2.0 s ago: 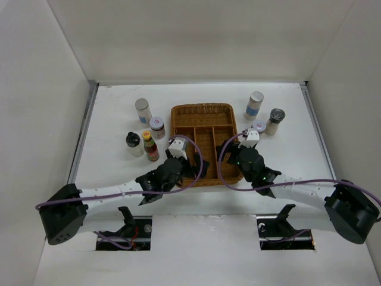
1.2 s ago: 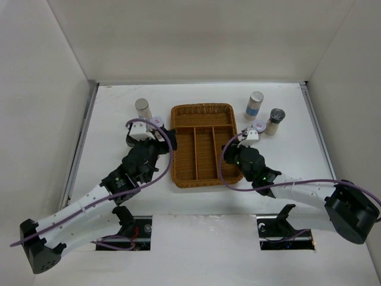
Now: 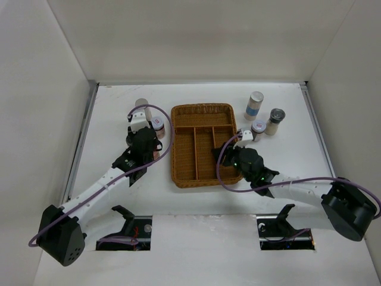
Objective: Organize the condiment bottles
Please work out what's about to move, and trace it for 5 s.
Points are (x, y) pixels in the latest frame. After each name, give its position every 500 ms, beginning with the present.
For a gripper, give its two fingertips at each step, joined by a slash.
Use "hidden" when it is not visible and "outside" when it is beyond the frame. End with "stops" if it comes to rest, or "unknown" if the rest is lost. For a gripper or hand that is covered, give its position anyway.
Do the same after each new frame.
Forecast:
red sauce bottle with yellow cap: (151, 147) (157, 146) (175, 118) (181, 110) (183, 111) (183, 111) (183, 111) (183, 111) (183, 111) hidden (183, 111)
tall shaker with blue label: (143, 113) (143, 113) (143, 113) (143, 113) (143, 113) hidden hidden hidden (170, 117) (186, 133) (186, 135)
robot's left gripper: (143, 133)/(151, 131) (147, 131)/(155, 130) (173, 95)/(182, 94) (178, 96)/(185, 96) (172, 98)/(189, 96) (137, 94)/(158, 87) (133, 108)/(151, 103) (131, 106)/(143, 102) (145, 98)/(160, 95) (178, 119)/(192, 120) (176, 123)/(193, 123)
robot's right gripper: (212, 149)/(220, 148) (212, 149)/(221, 147) (211, 149)/(222, 148) (211, 149)/(222, 147) (210, 149)/(223, 147) (210, 148)/(225, 147) (210, 149)/(225, 147) (210, 148)/(225, 147) (211, 148)/(225, 147) stops

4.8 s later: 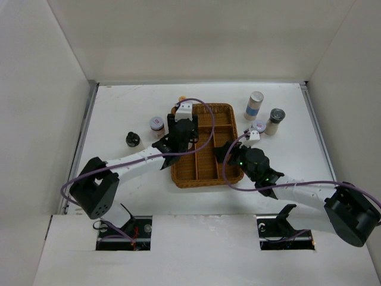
white bottle with black cap: (135, 144) (135, 144) hidden hidden hidden (184, 160) stops
robot's left gripper: (179, 123)/(192, 124) (168, 118)/(190, 118) (129, 135)/(150, 129) (123, 142)/(142, 136) (128, 141)/(142, 136) (167, 141)/(182, 143) (176, 150)/(192, 153) (148, 128)/(170, 124) (144, 124)/(163, 120) (150, 124)/(163, 121) (159, 100)/(176, 98)

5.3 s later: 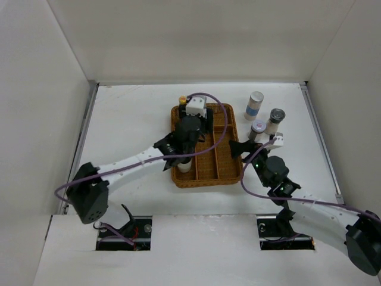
robot's left gripper: (194, 112)/(210, 115) (203, 126)/(217, 130) (202, 125)/(215, 128) (203, 123)/(219, 126) (210, 114)/(224, 117) (149, 117)/(155, 114) (143, 148)/(151, 143) (146, 147)/(154, 142) stops
robot's right gripper: (230, 140)/(245, 142) (236, 139)/(250, 143) (236, 140)/(250, 143) (238, 138)/(252, 142) (245, 139)/(248, 140) (242, 139)/(254, 144) (253, 126)/(271, 135) (252, 126)/(268, 133) (249, 127)/(263, 132) (216, 134)/(231, 134) (199, 152)/(213, 149)

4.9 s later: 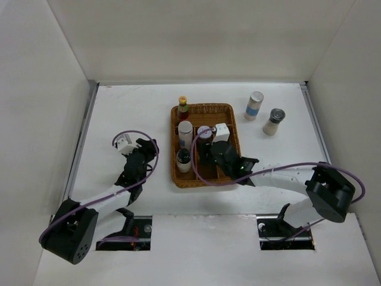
tall shaker with blue label: (254, 105) (254, 105) (254, 105) (254, 105) (245, 102) (227, 99) (221, 112) stops
grinder with dark grey top: (274, 122) (274, 122) (274, 122) (274, 122) (274, 122) (274, 122) (274, 122) (274, 122) (274, 122) (273, 122) (258, 124)
robot's right gripper: (199, 151)/(213, 148) (202, 137)/(220, 135) (251, 81)/(272, 87) (250, 98)/(267, 101) (250, 99)/(264, 102) (223, 90)/(237, 90) (216, 105)/(230, 104) (217, 98)/(236, 98) (275, 99)/(294, 108) (270, 110)/(286, 117) (257, 109)/(271, 113)

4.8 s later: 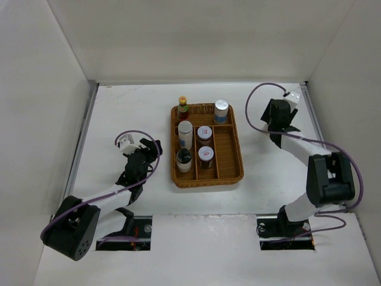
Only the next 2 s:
grinder with dark grey top: (271, 122) (235, 129) (225, 134) stops
robot's right gripper: (269, 113)/(282, 118) (230, 114)/(245, 115) (216, 125)/(230, 125) (226, 118)/(247, 121) (260, 133)/(272, 146)

